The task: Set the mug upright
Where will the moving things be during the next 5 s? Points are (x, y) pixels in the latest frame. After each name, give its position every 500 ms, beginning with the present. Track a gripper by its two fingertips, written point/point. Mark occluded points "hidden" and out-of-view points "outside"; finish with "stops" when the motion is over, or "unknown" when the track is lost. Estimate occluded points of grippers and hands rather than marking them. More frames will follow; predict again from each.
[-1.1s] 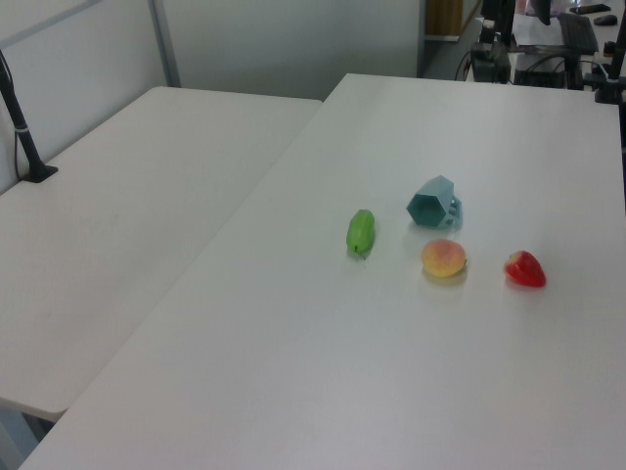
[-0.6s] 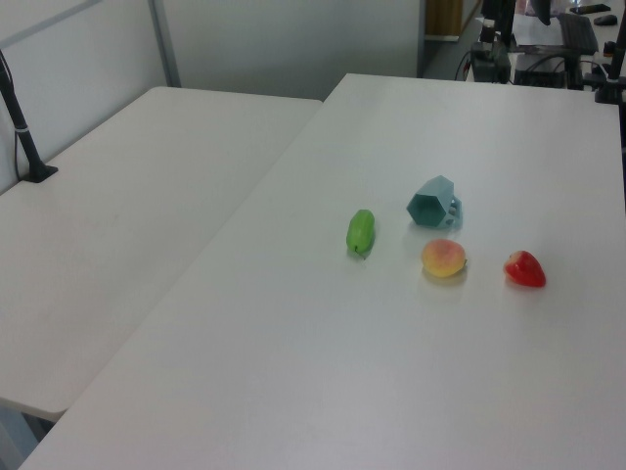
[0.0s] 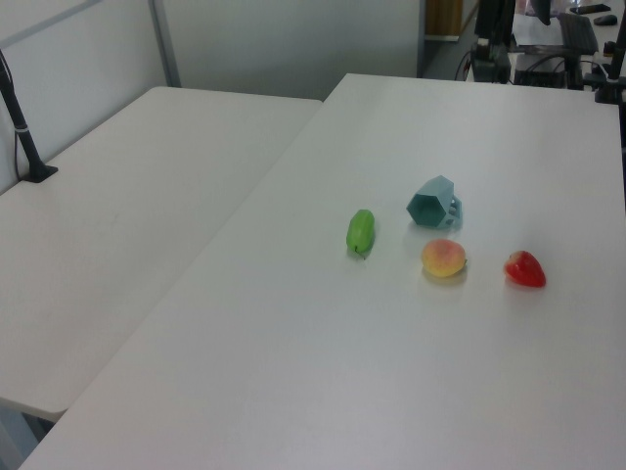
teal hexagonal mug: (434, 203) (434, 203) (434, 203) (434, 203) (434, 203) (434, 203) (436, 197) (436, 168) (436, 110) (450, 131) (447, 156)
gripper: (494, 44)/(482, 58) (475, 63)/(458, 88) (439, 120)/(415, 152) (427, 166)/(407, 202) (437, 177)/(420, 214) (445, 178)/(435, 207) (442, 178)/(440, 185) (438, 162)/(437, 164) (439, 109)/(438, 110) (449, 132)/(449, 133) (444, 154)/(444, 155)

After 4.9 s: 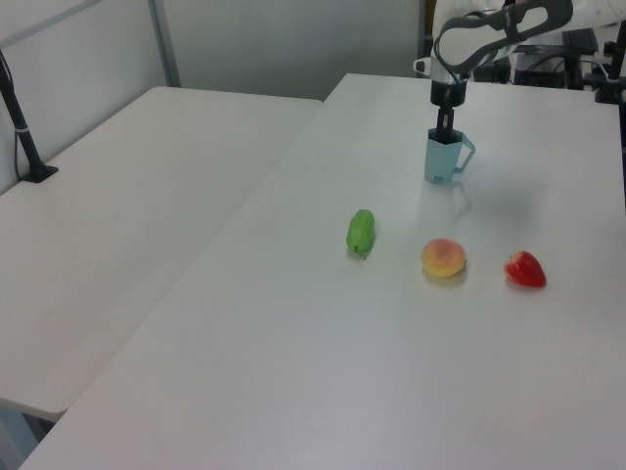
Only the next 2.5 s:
gripper: (445, 154)/(445, 155) (444, 149)/(443, 157) (429, 108)/(425, 124) (460, 38)/(448, 47) (501, 30)/(479, 36) (493, 33)/(480, 42)

